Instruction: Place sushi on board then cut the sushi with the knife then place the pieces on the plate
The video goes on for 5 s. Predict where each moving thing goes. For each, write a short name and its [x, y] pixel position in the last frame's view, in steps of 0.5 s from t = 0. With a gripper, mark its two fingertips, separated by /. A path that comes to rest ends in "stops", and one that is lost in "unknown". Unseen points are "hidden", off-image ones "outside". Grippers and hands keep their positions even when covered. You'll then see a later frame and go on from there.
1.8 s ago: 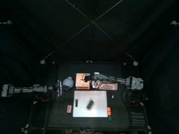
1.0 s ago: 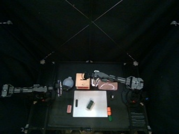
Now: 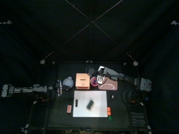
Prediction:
red plastic knife: [96, 80] [97, 82] [98, 84] [97, 91] [95, 98] [94, 101] [93, 101] [93, 100] stops
left gripper: [70, 87]/[70, 88] [73, 91]/[72, 92] [75, 94]/[75, 96] [78, 96]/[78, 99] [81, 96]/[80, 99] [83, 97]/[83, 100] [85, 97]/[85, 100] [85, 97]/[85, 101] stops
right gripper: [98, 78]/[97, 79] [99, 81]/[99, 82] [101, 84]/[100, 85] [101, 91]/[101, 92] [100, 97]/[100, 98] [98, 100]/[98, 101] [98, 100]/[98, 101] [97, 99]/[97, 100] stops

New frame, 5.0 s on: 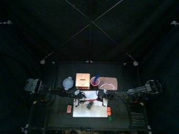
red plastic knife: [92, 100] [94, 99] [96, 95] [98, 95] [98, 95] [100, 95] [100, 95] [99, 97] [97, 98] [95, 98] [95, 99]
left gripper: [87, 97]/[86, 102] [83, 96]/[83, 100] [83, 105]/[83, 109] [86, 105]/[85, 109] [88, 104]/[87, 108] [89, 104]/[89, 108] [90, 103]/[89, 107] [89, 101]/[88, 105] [89, 97]/[88, 101] [89, 97]/[89, 100] [89, 98]/[89, 100]
right gripper: [96, 99]/[96, 100] [97, 98]/[97, 99] [100, 95]/[100, 96] [102, 95]/[102, 96] [102, 95]/[102, 96] [103, 94]/[103, 95] [104, 94]/[104, 95] [103, 96]/[103, 97] [101, 97]/[101, 99] [100, 98]/[100, 99] [99, 98]/[99, 99]

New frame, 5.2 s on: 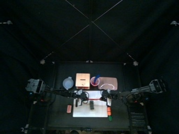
red plastic knife: [95, 99] [94, 102] [93, 102] [93, 102] [93, 102] [93, 102] [92, 101] [92, 100] [92, 99] [93, 102] [93, 103]
dark green sushi roll, short piece: [92, 102] [92, 102] [92, 102] [92, 102] [92, 101] [92, 101] [92, 101] [92, 99] stops
left gripper: [89, 99]/[89, 100] [88, 102]/[88, 103] [88, 102]/[88, 103] [88, 102]/[88, 102] [88, 101]/[88, 102] [88, 101]/[88, 102] [88, 101]/[88, 102] [88, 100]/[88, 101] [88, 99]/[88, 100] [88, 101]/[88, 102] [88, 103]/[88, 104]
right gripper: [99, 99]/[99, 100] [99, 102]/[99, 103] [99, 102]/[99, 103] [99, 102]/[99, 103] [99, 102]/[99, 103] [98, 101]/[98, 102] [98, 101]/[98, 102] [98, 100]/[98, 101] [98, 99]/[98, 100] [99, 101]/[99, 102] [99, 103]/[99, 104]

